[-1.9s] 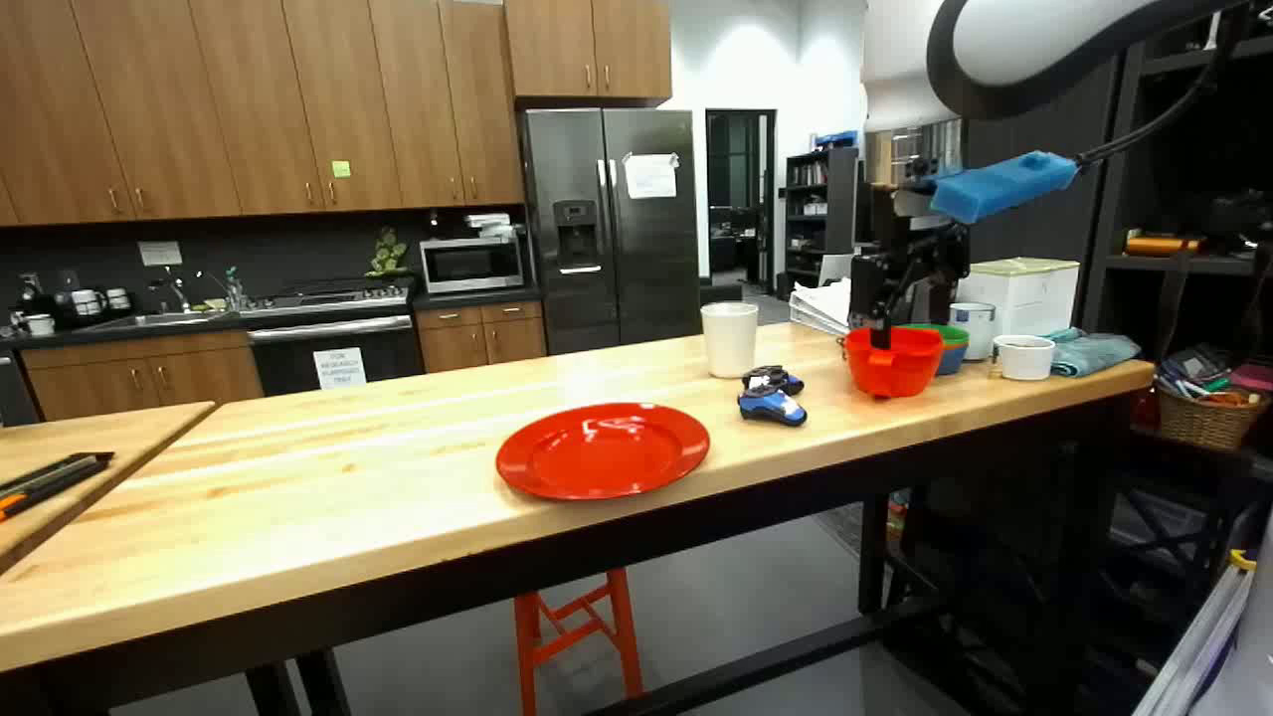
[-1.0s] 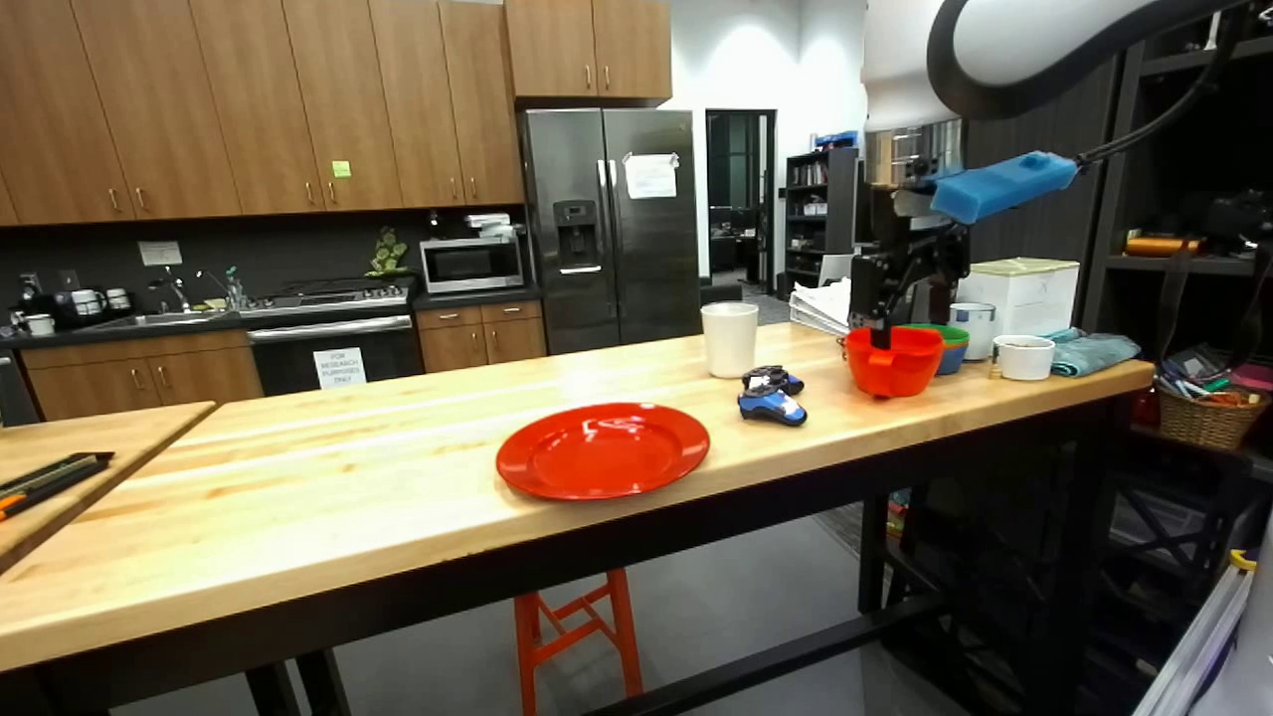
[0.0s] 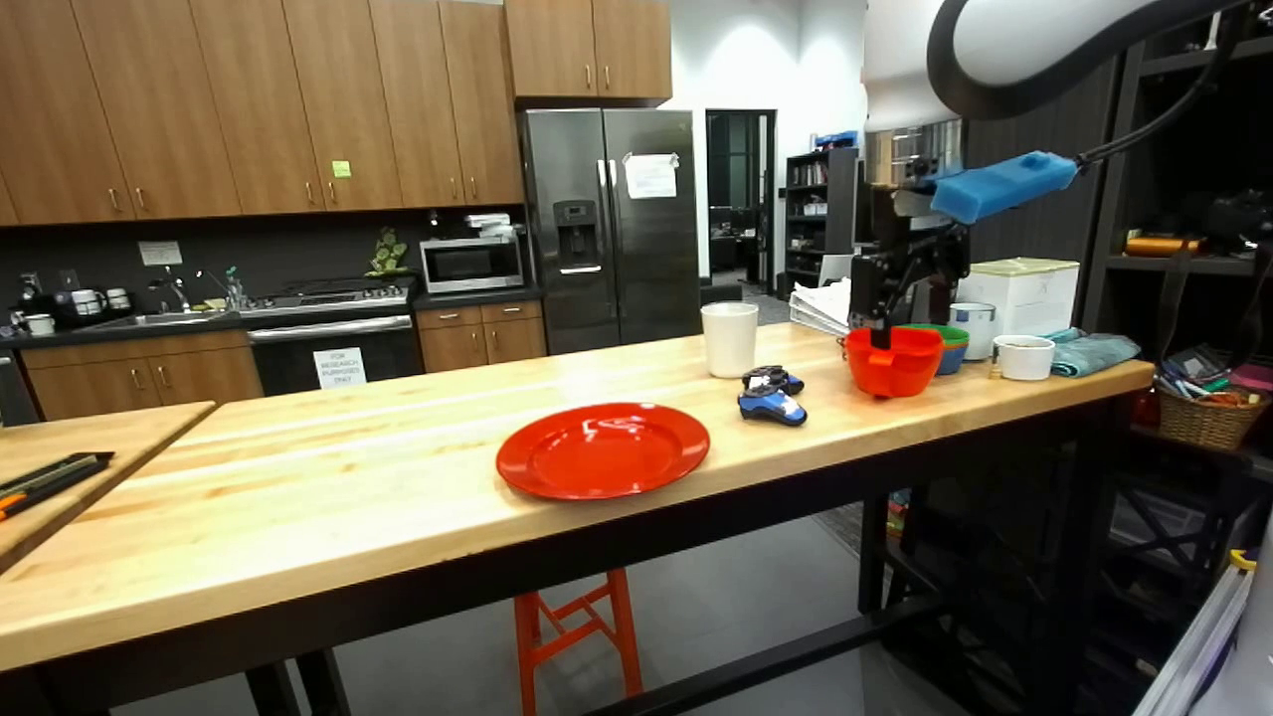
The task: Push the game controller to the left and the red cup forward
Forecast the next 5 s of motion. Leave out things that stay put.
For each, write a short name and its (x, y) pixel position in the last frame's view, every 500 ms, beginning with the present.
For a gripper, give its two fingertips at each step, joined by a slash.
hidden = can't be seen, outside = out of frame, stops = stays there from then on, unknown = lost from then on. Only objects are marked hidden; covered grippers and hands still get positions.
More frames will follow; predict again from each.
gripper: (936, 323)/(882, 349) (936, 323)/(882, 349) (936, 323)/(882, 349) (936, 323)/(882, 349) (950, 334)/(899, 364) (986, 351)/(937, 388) (1028, 361)/(977, 403) (1017, 372)/(989, 395) (951, 376)/(950, 376) (869, 388)/(861, 395) (741, 371)/(704, 395)

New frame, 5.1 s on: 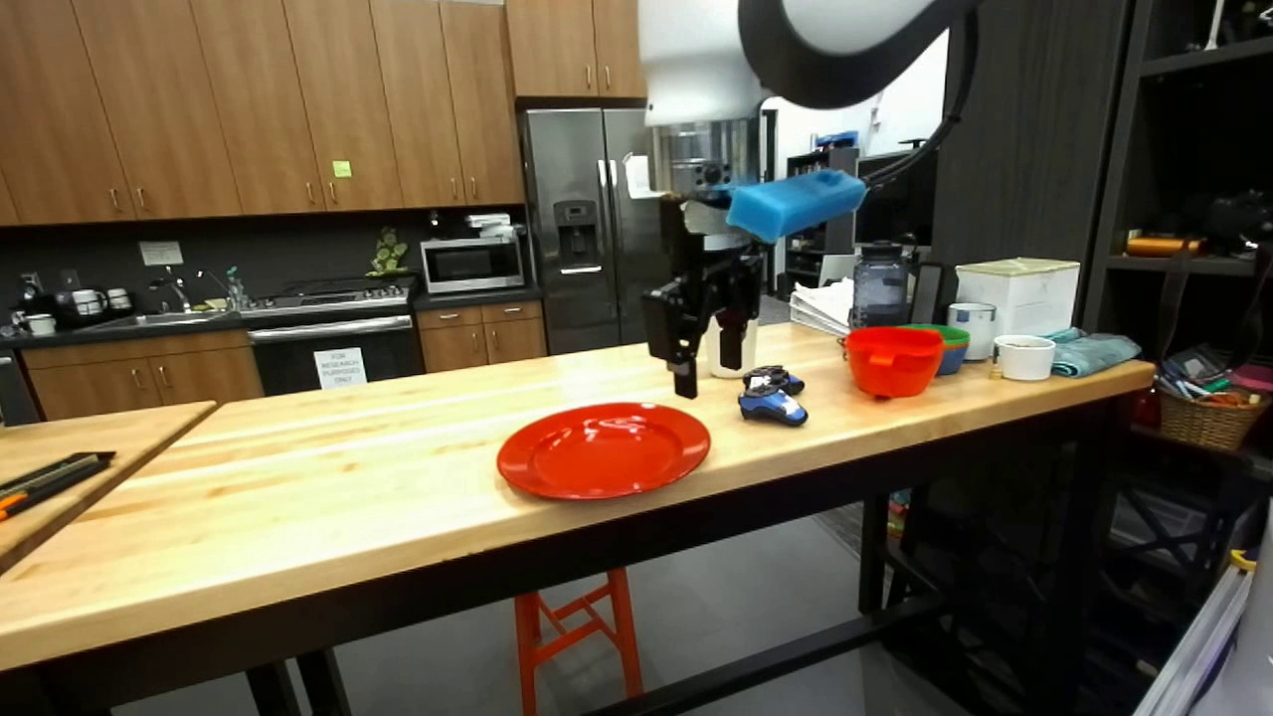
gripper: (729, 369)/(689, 395) (707, 367)/(657, 397) (709, 373)/(655, 406) (765, 412)/(710, 455) (846, 413)/(792, 462) (976, 391)/(916, 448) (1100, 368)/(1031, 436) (1106, 369)/(1037, 437) (1146, 376)/(1075, 448) (1197, 392)/(1120, 456) (1138, 361)/(1064, 413)

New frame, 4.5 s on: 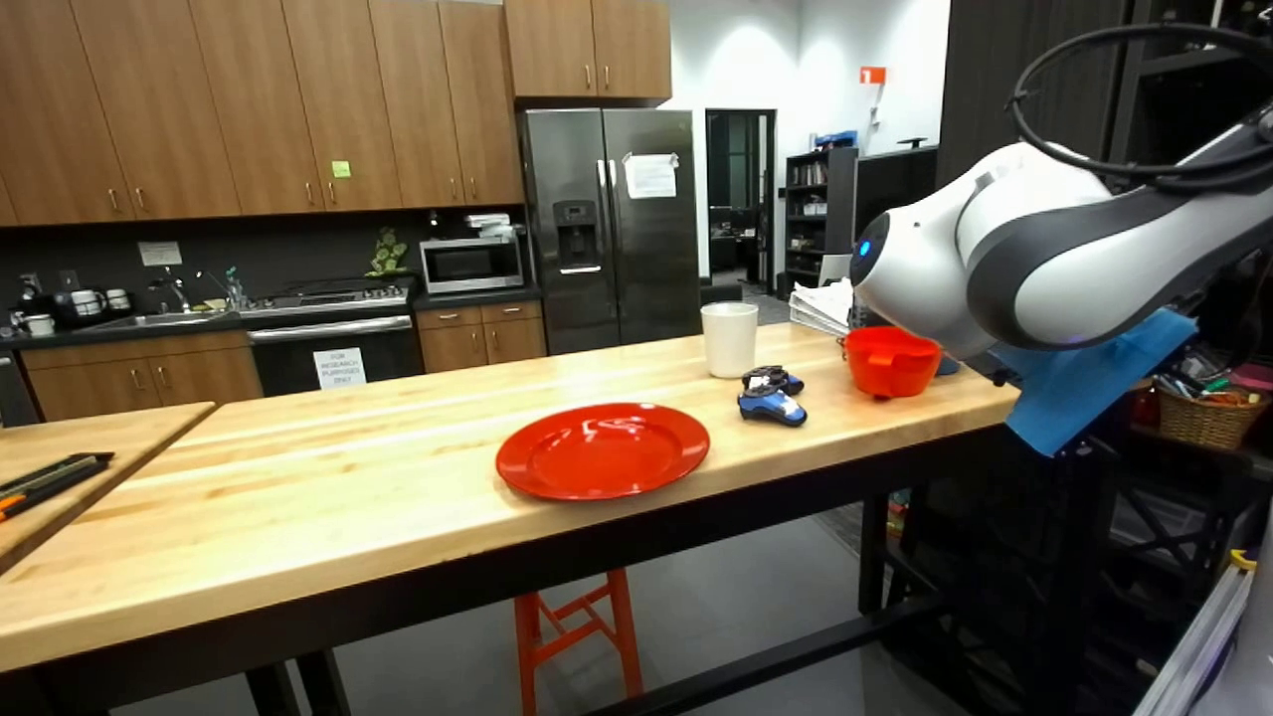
blue and black game controller: (772, 396) (772, 396) (772, 396) (772, 396) (772, 396) (772, 396) (772, 396) (772, 396) (766, 397) (751, 401) (736, 406)
red cup: (891, 362) (891, 362) (891, 362) (890, 362) (887, 361) (878, 356) (863, 350) (846, 346) (833, 344) stops
gripper: (1191, 389)/(1115, 452) (1134, 360)/(1060, 412) (1099, 358)/(1028, 406) (1098, 357)/(1028, 406) (1045, 377)/(977, 418) (963, 358)/(906, 389) (958, 343)/(907, 371) (941, 343)/(891, 369) (898, 335)/(851, 357) (874, 338)/(825, 356) (808, 362)/(755, 372)

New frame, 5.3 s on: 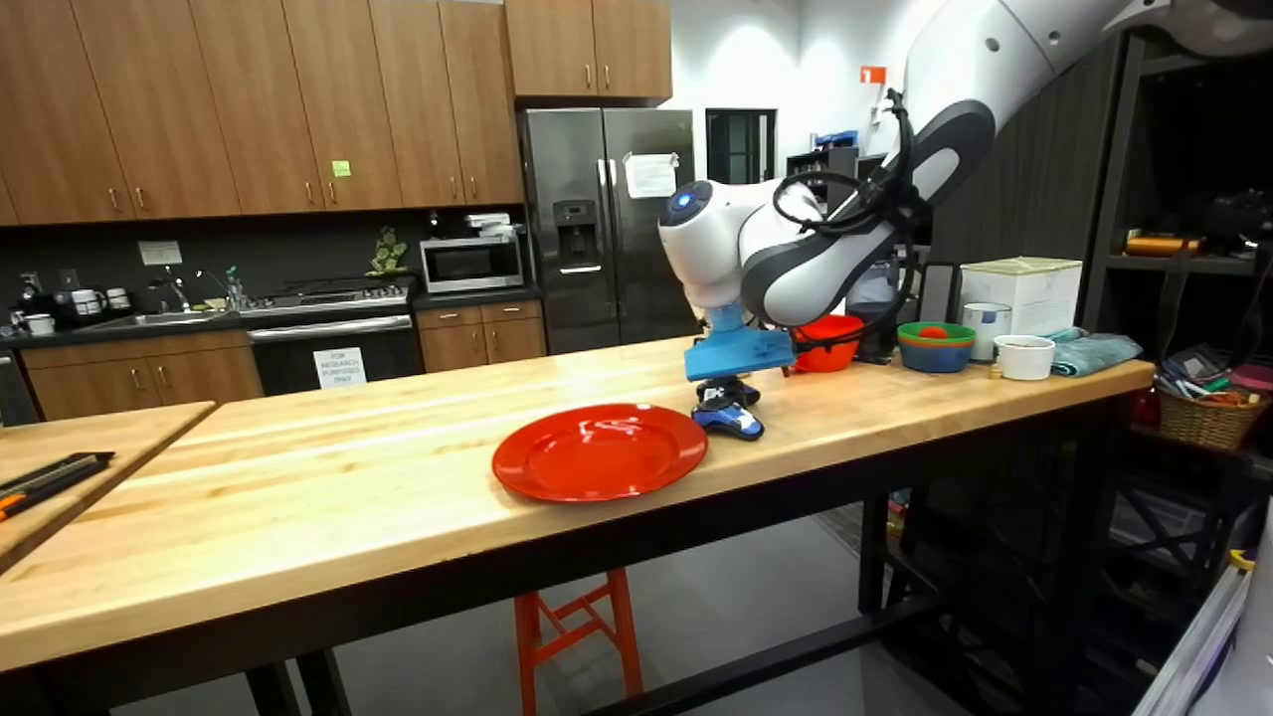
blue and black game controller: (728, 408) (728, 411) (728, 412) (728, 412) (728, 412) (728, 412) (710, 412) (678, 410) (647, 405) (639, 400) (636, 400)
red plate: (601, 452) (599, 453) (599, 453) (599, 453) (599, 453) (599, 453) (581, 458) (558, 465) (543, 469) stops
gripper: (785, 372)/(731, 381) (784, 359)/(731, 369) (832, 318)/(783, 331) (846, 315)/(797, 337) (838, 326)/(787, 355) (837, 368)/(784, 400) (817, 380)/(762, 410) (763, 387)/(706, 408) (734, 385)/(678, 400) (722, 379)/(669, 390) (736, 372)/(684, 383)

